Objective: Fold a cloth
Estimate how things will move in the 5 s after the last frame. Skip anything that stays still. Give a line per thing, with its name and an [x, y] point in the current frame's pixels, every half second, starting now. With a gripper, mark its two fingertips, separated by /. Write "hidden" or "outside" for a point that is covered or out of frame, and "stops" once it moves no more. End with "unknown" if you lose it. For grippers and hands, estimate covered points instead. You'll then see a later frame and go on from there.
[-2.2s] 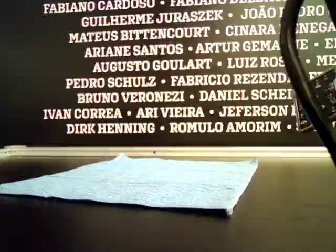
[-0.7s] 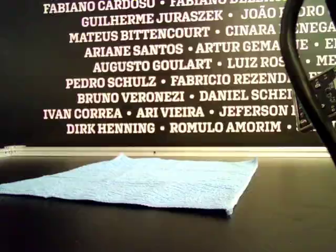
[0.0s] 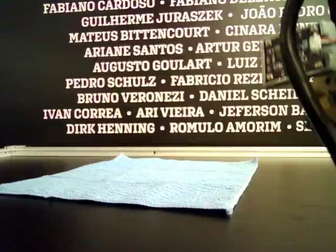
left gripper: outside outside outside outside outside [0, 192]/[8, 164] [3, 191]/[15, 163] [6, 190]/[22, 163] [6, 190]/[19, 170] [8, 191]/[18, 176] [11, 192]/[17, 182]
right gripper: [312, 130]/[310, 117] [307, 123]/[303, 106] [297, 124]/[298, 100] [249, 166]/[247, 142] [220, 186]/[217, 166] [219, 207]/[213, 181] [218, 211]/[212, 183] [216, 203]/[209, 178] [216, 203]/[210, 180] [216, 204]/[211, 188] [217, 204]/[213, 197]

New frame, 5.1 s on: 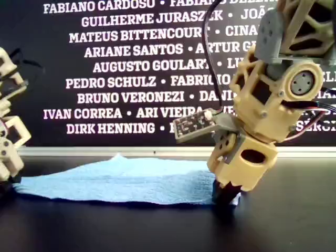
light blue cloth: [142, 182] [138, 180] [135, 179] [139, 160] [143, 157] [146, 160] [151, 157] [149, 162] [147, 167] stops
left gripper: [12, 192]/[17, 183] outside outside [32, 144]/[36, 141] [58, 133]/[62, 130] [71, 139]/[75, 136] [79, 138]/[83, 135] [81, 142]/[88, 134] [84, 146]/[92, 134] [62, 142]/[65, 139] outside
right gripper: [217, 204]/[213, 198] [222, 196]/[218, 191] [226, 187]/[221, 183] [223, 135]/[218, 132] [217, 129]/[213, 126] [212, 129]/[207, 126] [216, 124]/[212, 122] [225, 129]/[220, 126] [233, 134]/[227, 130] [232, 127]/[226, 124] outside

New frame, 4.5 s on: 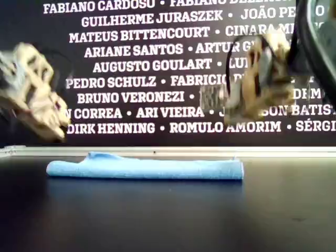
left gripper: [62, 142]/[65, 139] outside outside outside outside outside outside [29, 177]/[48, 153] [50, 177]/[66, 153] [67, 177]/[78, 151] [70, 176]/[80, 153]
right gripper: [232, 127]/[226, 124] outside outside outside outside [276, 176]/[274, 160] [265, 178]/[261, 162] [246, 182]/[240, 165] [237, 182]/[231, 166] [231, 178]/[227, 164] [230, 177]/[226, 165]

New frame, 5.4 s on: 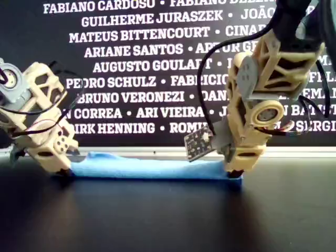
light blue cloth: [146, 169] [143, 170] [140, 171] [138, 172] [136, 175] [133, 183] [131, 186] stops
left gripper: [70, 176]/[79, 154] [61, 178]/[68, 162] [51, 179]/[57, 169] [39, 180]/[44, 176] [15, 185]/[21, 183] [0, 196]/[4, 193] [0, 199]/[1, 193] outside outside outside outside
right gripper: [230, 177]/[226, 166] [232, 175]/[228, 166] [233, 173]/[229, 167] [237, 170]/[233, 166] [251, 169]/[245, 165] [259, 181]/[253, 178] [264, 188]/[258, 178] [271, 165]/[266, 151] [278, 151]/[274, 136] [286, 141]/[281, 126] [293, 131]/[289, 115]

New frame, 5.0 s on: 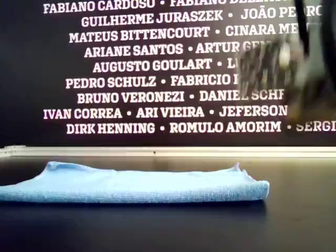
light blue cloth: [130, 186] [130, 186] [130, 186] [130, 186] [130, 186] [130, 186] [130, 186] [124, 185] [114, 182] [104, 179] [91, 175]
right gripper: [293, 131]/[289, 115] [272, 168]/[267, 145] [261, 188]/[256, 164] [258, 194]/[253, 171] [249, 197]/[244, 175] [244, 198]/[240, 181] [246, 198]/[244, 188] [218, 186]/[217, 179] [169, 165]/[167, 160] [120, 144]/[117, 141] [72, 125]/[68, 121]

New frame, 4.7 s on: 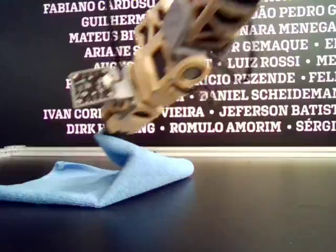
light blue cloth: [100, 177] [84, 173] [78, 183] [76, 183] stops
right gripper: [100, 136]/[97, 133] [54, 117]/[49, 113] [35, 163]/[30, 158] [33, 165]/[25, 158] [149, 76]/[143, 69] [296, 83]/[290, 71] outside outside outside outside outside

